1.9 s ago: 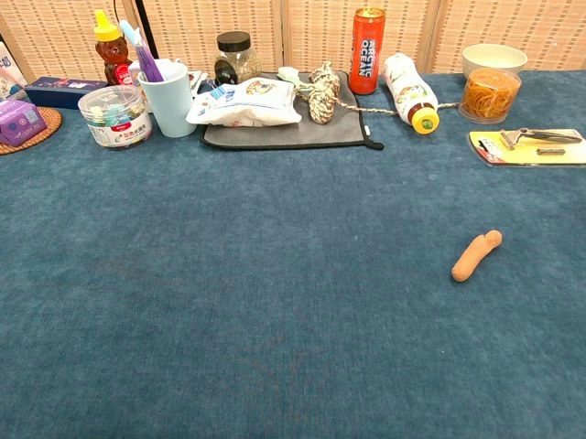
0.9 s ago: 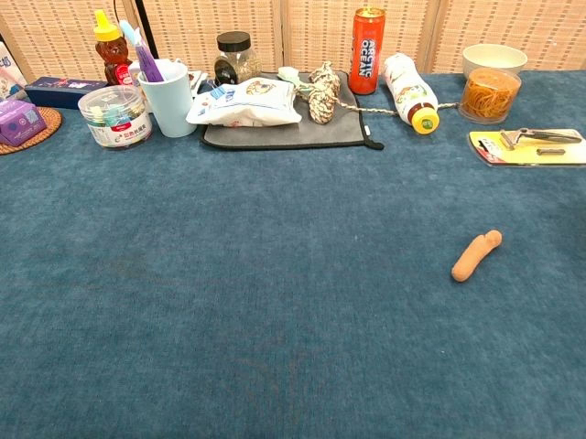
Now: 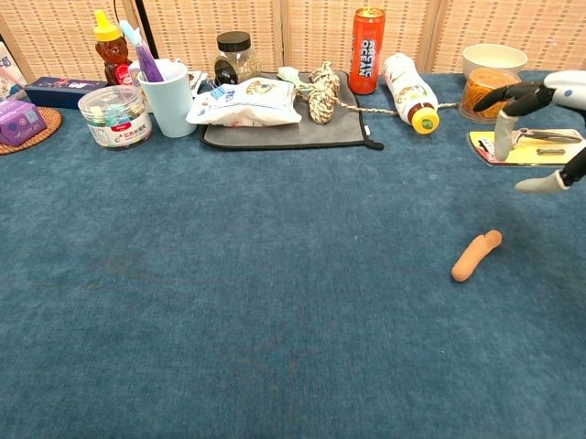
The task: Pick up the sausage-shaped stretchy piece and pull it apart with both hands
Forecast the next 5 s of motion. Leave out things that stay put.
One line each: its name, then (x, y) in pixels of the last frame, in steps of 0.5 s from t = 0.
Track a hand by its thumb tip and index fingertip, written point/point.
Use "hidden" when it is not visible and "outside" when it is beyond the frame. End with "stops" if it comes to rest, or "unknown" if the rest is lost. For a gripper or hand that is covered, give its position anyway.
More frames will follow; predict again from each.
orange sausage-shaped putty: (475, 254) (475, 254) (475, 254) (475, 254) (474, 253) (473, 252) (476, 255) (481, 260) (472, 245) (465, 202) (449, 162)
right robot hand: (516, 187)/(501, 158) (502, 201)/(489, 186) (495, 222)/(482, 210) (496, 237)/(481, 226) (491, 241)/(475, 231) (488, 242)/(473, 235) (497, 249)/(480, 237) (498, 254)/(487, 243) (491, 241)/(483, 230) (485, 203)/(479, 189) (468, 170)/(466, 154)

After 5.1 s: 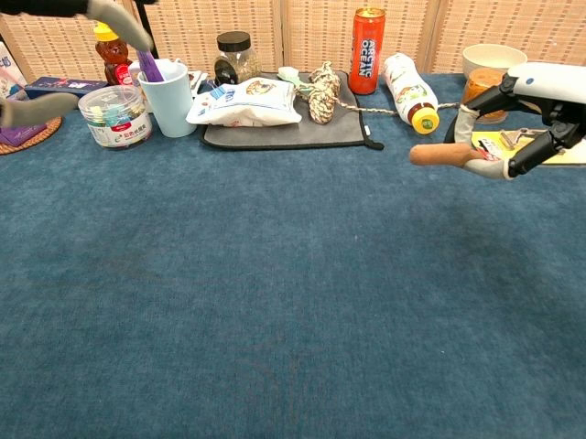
orange sausage-shaped putty: (445, 155) (421, 144) (402, 145) (386, 147) (371, 149) (370, 152) (374, 155) (373, 159) (374, 158) (374, 156) (373, 154)
left robot hand: (75, 100)/(148, 48) (180, 128)/(249, 84) (248, 148)/(307, 108) (286, 156)/(341, 114) (319, 161)/(367, 123) (339, 162)/(381, 129) (345, 164)/(382, 134) (348, 164)/(371, 144) (352, 160)/(370, 142) (350, 154)/(368, 140) (349, 148)/(365, 138)
right robot hand: (464, 164)/(463, 147) (440, 158)/(440, 139) (423, 162)/(423, 142) (407, 165)/(407, 144) (393, 167)/(393, 146) (393, 171)/(393, 150) (395, 176)/(395, 154) (395, 179)/(394, 157) stops

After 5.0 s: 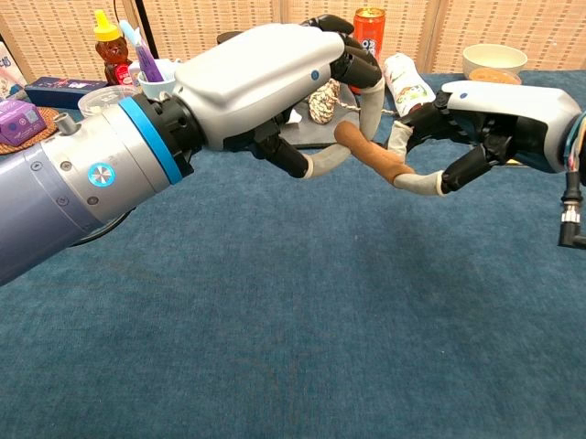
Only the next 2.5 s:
orange sausage-shaped putty: (373, 154) (373, 142) (361, 112) (316, 84) (188, 52) (124, 66)
left robot hand: (349, 148)/(365, 138) (342, 122)/(358, 113) (319, 77)/(334, 73) (248, 22)/(261, 15) (153, 20)/(168, 14) (91, 39)/(105, 33)
right robot hand: (396, 181)/(396, 159) (405, 184)/(406, 164) (424, 187)/(424, 170) (455, 187)/(455, 171) (487, 182)/(487, 166) (508, 182)/(509, 166)

